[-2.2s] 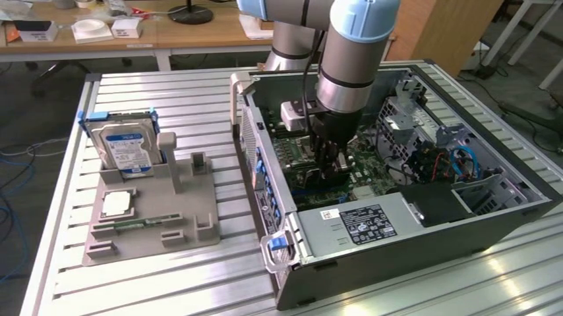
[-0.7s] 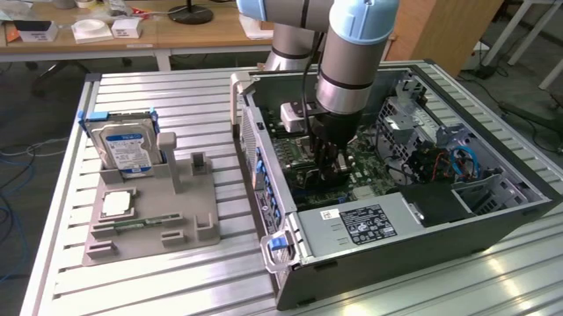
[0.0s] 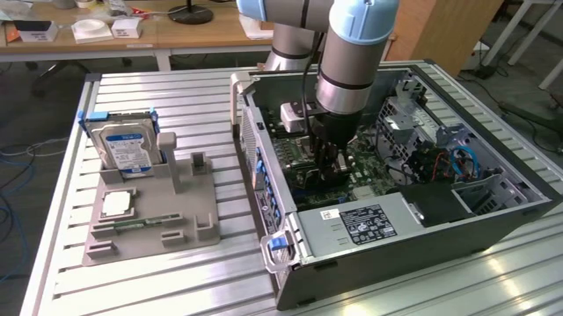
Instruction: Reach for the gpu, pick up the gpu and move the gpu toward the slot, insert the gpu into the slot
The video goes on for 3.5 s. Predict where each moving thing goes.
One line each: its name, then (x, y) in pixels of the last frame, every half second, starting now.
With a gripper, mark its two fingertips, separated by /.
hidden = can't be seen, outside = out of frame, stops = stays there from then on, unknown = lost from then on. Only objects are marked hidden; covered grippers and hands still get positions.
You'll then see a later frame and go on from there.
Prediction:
gripper: (317, 179)/(320, 185) (317, 179)/(320, 185) (317, 176)/(321, 185) (319, 171)/(323, 181) (321, 167)/(326, 176) (323, 163)/(328, 172) (325, 166)/(326, 167) (326, 167)/(326, 167)

